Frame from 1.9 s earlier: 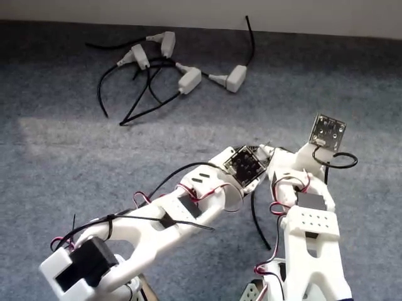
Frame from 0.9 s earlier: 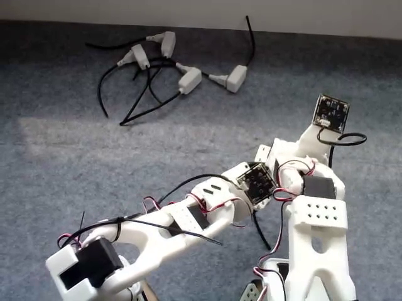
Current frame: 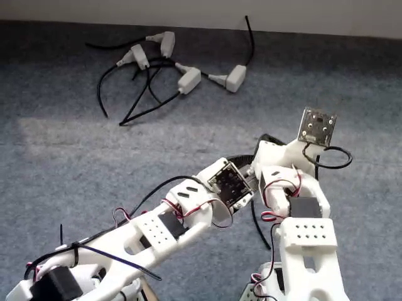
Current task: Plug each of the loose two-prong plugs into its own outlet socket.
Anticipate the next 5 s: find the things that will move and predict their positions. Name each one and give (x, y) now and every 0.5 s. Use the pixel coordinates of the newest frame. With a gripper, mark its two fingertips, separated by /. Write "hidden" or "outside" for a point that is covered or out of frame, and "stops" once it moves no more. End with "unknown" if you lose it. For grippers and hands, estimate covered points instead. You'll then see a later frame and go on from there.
white two-prong plug with black cord: (256, 167) (252, 167) (252, 162) (251, 161) (252, 160) (260, 161) (259, 162) (250, 150) (241, 135) hidden hidden
left gripper: (255, 157)/(265, 170) (252, 158)/(262, 169) (252, 152)/(263, 165) (250, 151)/(261, 163) (252, 151)/(263, 163) (259, 153)/(271, 165) (259, 154)/(270, 165) (250, 141)/(260, 151) (242, 125)/(254, 131) (253, 149)/(266, 152) (253, 150)/(266, 154)
right gripper: (259, 138)/(266, 135) (257, 139)/(263, 135) (260, 128)/(266, 125) (259, 125)/(264, 123) (266, 122)/(272, 120) (286, 117)/(292, 115) (336, 119)/(342, 118) (339, 156)/(346, 154) (324, 160)/(330, 158) stops

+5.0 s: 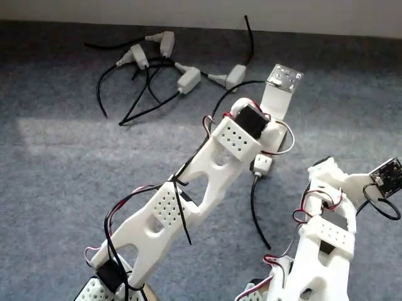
white outlet socket with black cord: (264, 160) (264, 160) (264, 160) (263, 160) (262, 161) (262, 161) (262, 161) (260, 164) (256, 169) (254, 170) (248, 169)
left gripper: (253, 150)/(266, 154) (254, 154)/(266, 159) (255, 157)/(267, 161) (238, 152)/(251, 156) (197, 141)/(210, 146) (170, 139)/(183, 143) (169, 140)/(183, 145) (169, 140)/(183, 144) (169, 140)/(183, 144) (169, 139)/(183, 144) (165, 137)/(179, 141)
right gripper: (324, 160)/(330, 158) (324, 160)/(330, 158) (324, 160)/(330, 158) (310, 158)/(317, 156) (274, 153)/(282, 151) (253, 144)/(265, 143) (255, 143)/(273, 144) (256, 145)/(276, 149) (250, 146)/(271, 151) (245, 151)/(267, 154) (237, 161)/(259, 161)

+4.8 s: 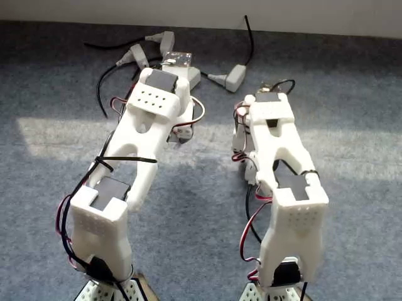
white outlet socket with black cord: (253, 170) (241, 166) (215, 158) (181, 147) stops
left gripper: (169, 139)/(183, 143) (159, 135)/(173, 139) (142, 130)/(156, 133) (124, 126)/(139, 127) (145, 128)/(160, 131) (166, 130)/(180, 135) (178, 132)/(192, 137) stops
right gripper: (241, 162)/(264, 162) (231, 159)/(252, 158) (205, 151)/(224, 148) (171, 138)/(190, 134) (212, 128)/(227, 125) (253, 117)/(264, 117) (277, 114)/(287, 115) (277, 122)/(287, 123) (277, 130)/(287, 131) (276, 135)/(287, 136) (276, 135)/(287, 136)

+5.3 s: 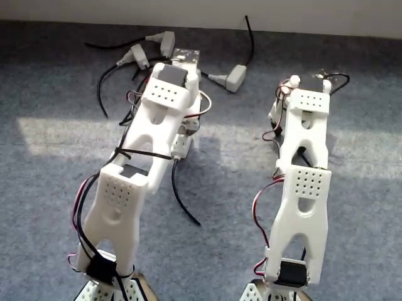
white outlet socket with black cord: (182, 145) (182, 148) (179, 158) (174, 174) (174, 173) (174, 175) (172, 177) (170, 179) (178, 83) (176, 90) (165, 89)
white two-prong plug with black cord: hidden hidden hidden hidden hidden hidden hidden hidden (165, 88) hidden (151, 99)
left gripper: (178, 132)/(191, 135) (179, 135)/(192, 139) (176, 144)/(189, 148) (171, 160)/(183, 164) (171, 161)/(183, 165) (170, 162)/(182, 167) (164, 170)/(181, 175) (158, 178)/(180, 184) (168, 78)/(190, 85) (171, 80)/(190, 90) (146, 78)/(172, 82)
right gripper: (276, 135)/(287, 136) (276, 135)/(287, 136) (276, 135)/(287, 136) (276, 135)/(287, 136) (276, 135)/(287, 136) (276, 135)/(287, 136) (276, 135)/(287, 136) (276, 135)/(287, 136) (276, 135)/(287, 136) (276, 135)/(287, 136) (280, 117)/(289, 118)

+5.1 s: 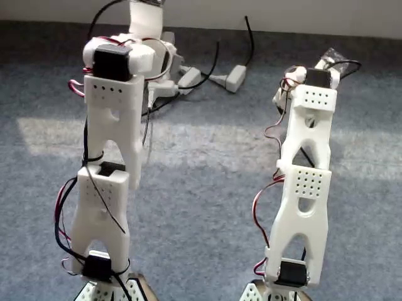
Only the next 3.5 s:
left gripper: (141, 78)/(169, 80) (110, 110)/(126, 113) (103, 162)/(115, 165) (107, 185)/(119, 188) (113, 200)/(124, 202) (118, 215)/(129, 217) (119, 218)/(130, 220) (119, 218)/(130, 220)
right gripper: (280, 114)/(290, 115) (282, 73)/(291, 73) (266, 96)/(274, 95) (258, 129)/(266, 128) (253, 162)/(261, 161) (248, 194)/(255, 194) (247, 208)/(254, 207) (247, 210)/(254, 209)

